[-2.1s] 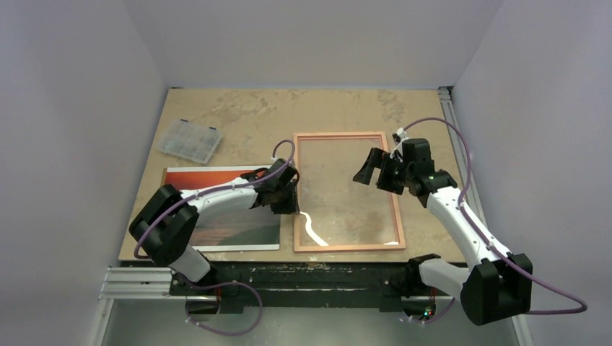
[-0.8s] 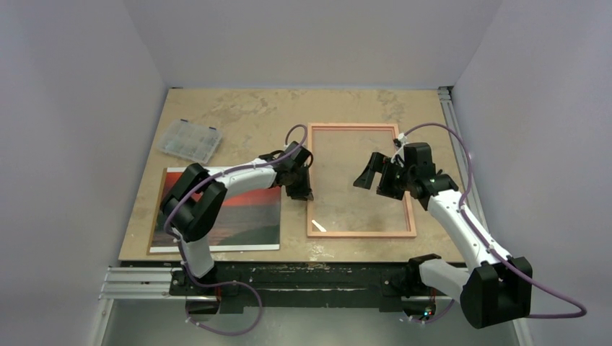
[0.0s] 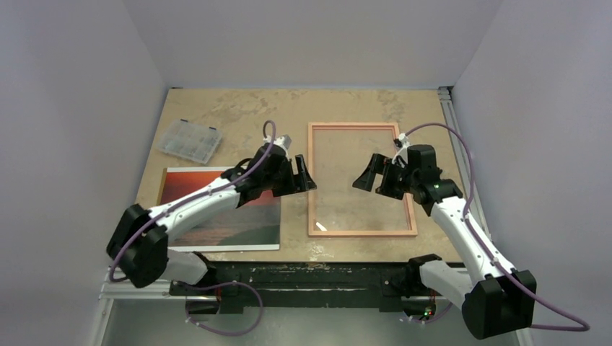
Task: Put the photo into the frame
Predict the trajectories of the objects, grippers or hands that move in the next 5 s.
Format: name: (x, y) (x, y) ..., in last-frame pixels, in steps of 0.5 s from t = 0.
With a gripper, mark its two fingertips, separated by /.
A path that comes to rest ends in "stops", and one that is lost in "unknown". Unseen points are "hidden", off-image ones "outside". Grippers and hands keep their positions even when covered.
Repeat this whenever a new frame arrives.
robot's left gripper: (295, 190)/(315, 186) (271, 206)/(291, 202) (253, 220)/(275, 218) (246, 222)/(256, 220) (243, 229)/(248, 228) (244, 229)/(248, 228) (245, 229)/(249, 228) (245, 229)/(248, 228) (245, 229)/(248, 228) (247, 228)/(250, 228) (247, 226)/(259, 224)
robot's right gripper: (354, 184)/(376, 190) (348, 190)/(368, 196) (336, 200)/(355, 205) (297, 196)/(316, 198) (276, 199)/(295, 202) (265, 195)/(282, 199) (264, 193)/(279, 200) (264, 196)/(277, 202) (263, 199)/(274, 204) (260, 202)/(267, 206) (265, 210)/(265, 210)

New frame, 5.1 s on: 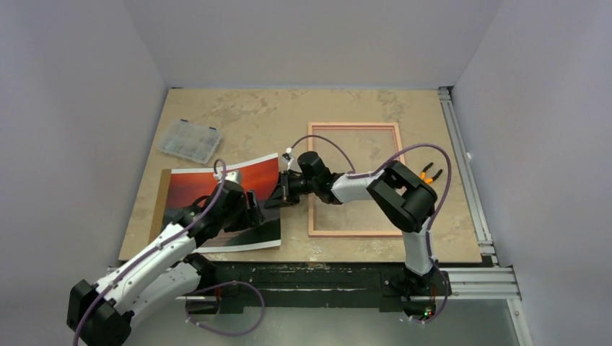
sunset photo with white back: (223, 205) (254, 188) (316, 144) (342, 113) (333, 142) (324, 172) (325, 184) (331, 190) stops
robot's left gripper: (245, 223)/(264, 218) (249, 214)/(270, 209) (253, 214)/(273, 209) (255, 215)/(275, 210) (257, 217)/(277, 212) (258, 218)/(277, 210) (251, 223)/(271, 212) (245, 226)/(265, 213) (259, 224)/(281, 217) (272, 214)/(292, 207) (277, 212)/(296, 206)
robot's right gripper: (265, 206)/(266, 206) (284, 181)/(284, 181) (336, 127)/(336, 126) (373, 105)/(374, 105) (352, 141)/(353, 141) (326, 184)/(326, 184) (320, 222)/(325, 214) (317, 225)/(328, 210) (349, 204)/(366, 208) (363, 209)/(379, 220) (359, 208)/(372, 218)

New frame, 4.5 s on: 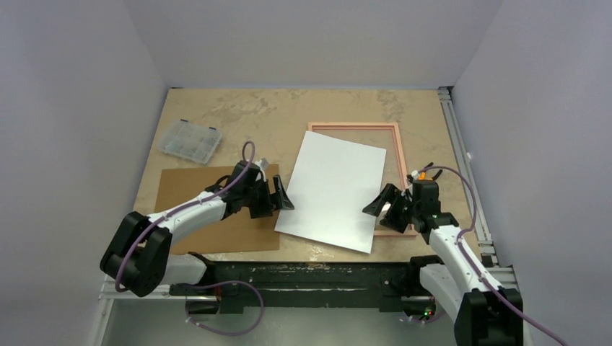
wooden picture frame: (359, 178) (359, 178) (359, 178) (359, 178) (359, 178) (359, 178) (358, 178) (356, 181) (353, 185) stops
sunset photo with white back: (332, 191) (331, 191) (330, 188) (337, 181) (347, 173) (378, 164) (398, 171) (395, 169) (387, 166) (374, 161) (354, 159)
robot's left gripper: (273, 213)/(293, 207) (277, 212)/(296, 206) (277, 214)/(294, 209) (283, 222)/(299, 217) (282, 223)/(300, 219) (293, 215)/(312, 212) (306, 215)/(314, 215) (303, 216)/(307, 216) (301, 225)/(306, 225) (294, 229)/(315, 226) (284, 223)/(307, 220)
robot's right gripper: (364, 210)/(380, 221) (359, 208)/(371, 217) (357, 201)/(365, 208) (357, 201)/(362, 207) (361, 196)/(362, 197) (392, 162)/(393, 162) (402, 164)/(403, 164) (395, 163)/(396, 164) (388, 161)/(389, 161) (376, 156)/(377, 156) (371, 133)/(371, 133)

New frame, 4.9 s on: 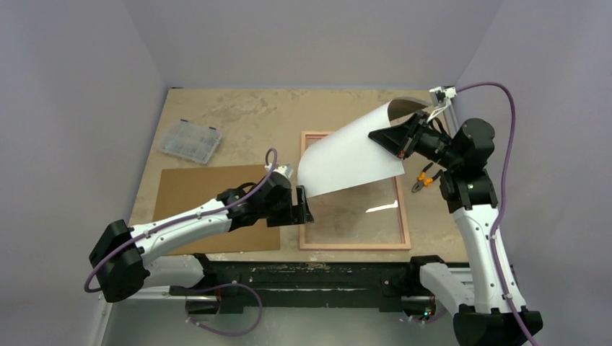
sunset photo with white back: (360, 149) (336, 187) (332, 201) (341, 193) (347, 189) stops
robot's left gripper: (290, 222)/(312, 219) (269, 219)/(292, 215) (260, 218)/(283, 214) (264, 220)/(286, 217) (265, 221)/(287, 217) (266, 221)/(288, 218) (266, 222)/(288, 218) (268, 222)/(290, 218) (273, 225)/(294, 222) (277, 228)/(298, 225) (281, 229)/(302, 226)
robot's right gripper: (371, 132)/(371, 132) (363, 178)/(363, 178) (365, 209)/(366, 210) (376, 202)/(377, 203) (383, 198)/(384, 199) (382, 197)/(383, 197) (377, 198)/(378, 199) (375, 196)/(381, 199) (371, 196)/(387, 203) (374, 196)/(392, 204) (381, 189)/(401, 198)

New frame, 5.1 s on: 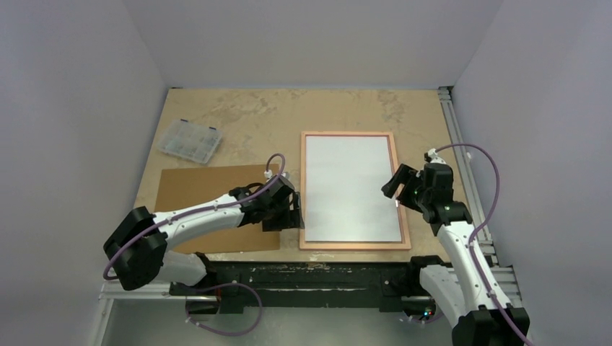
wooden picture frame: (352, 189) (352, 189) (353, 189) (357, 186) (362, 177) (364, 172) stops
sunset photo with white back: (351, 189) (351, 189) (352, 189) (357, 186) (361, 177) (363, 172) stops
brown backing board: (217, 208) (217, 208) (217, 208) (217, 208) (217, 208) (217, 208) (217, 208) (217, 208) (220, 208) (231, 206) (241, 205)
robot's left gripper: (282, 229)/(303, 226) (291, 229)/(305, 228) (302, 228)/(305, 227) (307, 225)/(309, 225) (315, 210)/(318, 210) (305, 208)/(322, 206) (284, 198)/(307, 196) (240, 218)/(265, 214) (239, 238)/(264, 234) (247, 237)/(271, 234) (263, 233)/(286, 233)
robot's right gripper: (384, 188)/(404, 197) (383, 187)/(403, 197) (380, 187)/(399, 197) (377, 189)/(395, 199) (376, 190)/(394, 199) (376, 190)/(394, 199) (373, 190)/(392, 199) (366, 193)/(382, 202) (360, 193)/(375, 202) (349, 198)/(365, 206) (347, 199)/(363, 206)

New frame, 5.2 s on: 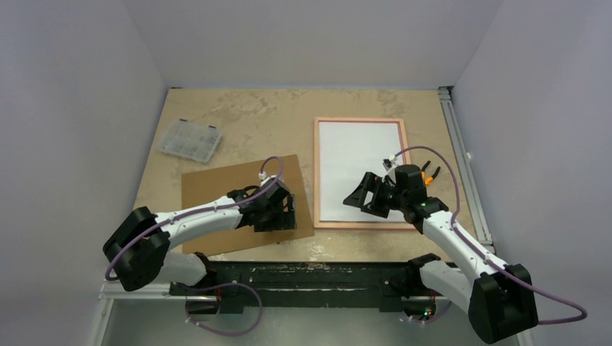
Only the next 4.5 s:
robot's left gripper: (273, 229)/(296, 227) (266, 212)/(288, 207) (232, 210)/(254, 199) (201, 198)/(219, 180) (175, 203)/(195, 182) (171, 203)/(190, 184) (177, 199)/(196, 183) (181, 198)/(205, 183) (193, 193)/(215, 177) (196, 193)/(218, 177)
robot's right gripper: (344, 201)/(360, 208) (321, 201)/(339, 205) (293, 193)/(312, 193) (288, 192)/(310, 190) (288, 189)/(311, 187) (286, 188)/(308, 187) (282, 189)/(304, 187) (282, 189)/(304, 187) (277, 196)/(297, 196) (275, 189)/(295, 189)

